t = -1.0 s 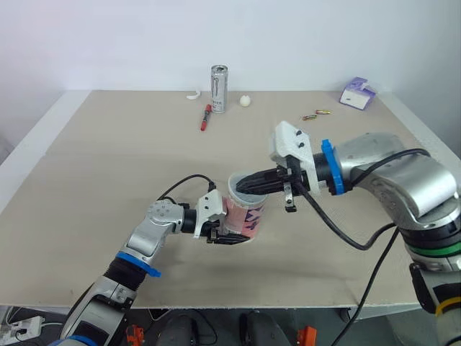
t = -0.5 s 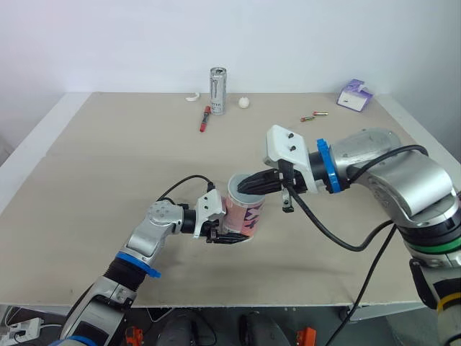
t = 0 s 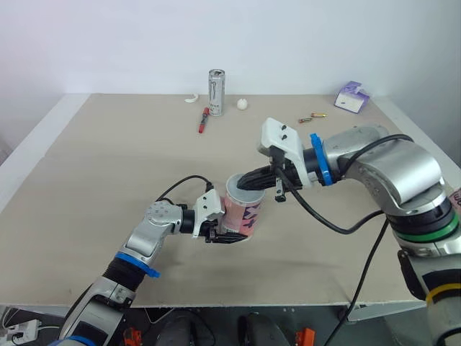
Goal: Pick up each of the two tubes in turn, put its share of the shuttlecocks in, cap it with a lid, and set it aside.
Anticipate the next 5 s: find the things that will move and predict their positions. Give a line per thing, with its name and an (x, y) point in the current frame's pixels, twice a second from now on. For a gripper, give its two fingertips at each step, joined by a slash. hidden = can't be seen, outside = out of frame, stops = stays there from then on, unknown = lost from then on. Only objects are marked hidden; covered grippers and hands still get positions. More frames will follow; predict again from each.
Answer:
pink shuttlecock tube: (241, 210) (246, 210) (243, 208) (238, 208) (234, 209) (232, 208) (230, 208) (272, 191) (408, 188) (402, 187) (399, 189)
white round lid: (246, 188) (252, 190) (247, 188) (240, 188) (235, 189) (232, 190) (230, 190) (277, 170) (431, 169) (426, 166) (424, 167)
left gripper: (248, 237)/(244, 209) (250, 239)/(247, 210) (247, 237)/(243, 208) (237, 241)/(235, 208) (226, 238)/(224, 205) (221, 239)/(218, 206) (218, 242)/(214, 208) (223, 239)/(220, 204) (233, 239)/(230, 204) stops
right gripper: (237, 187)/(237, 183) (280, 167)/(280, 164) (278, 213)/(282, 200) (257, 242)/(263, 212) (237, 243)/(244, 211) (224, 239)/(231, 208) (212, 234)/(220, 207) (243, 210)/(263, 192) (374, 195)/(401, 190) (363, 194)/(393, 190) (358, 204)/(393, 199)

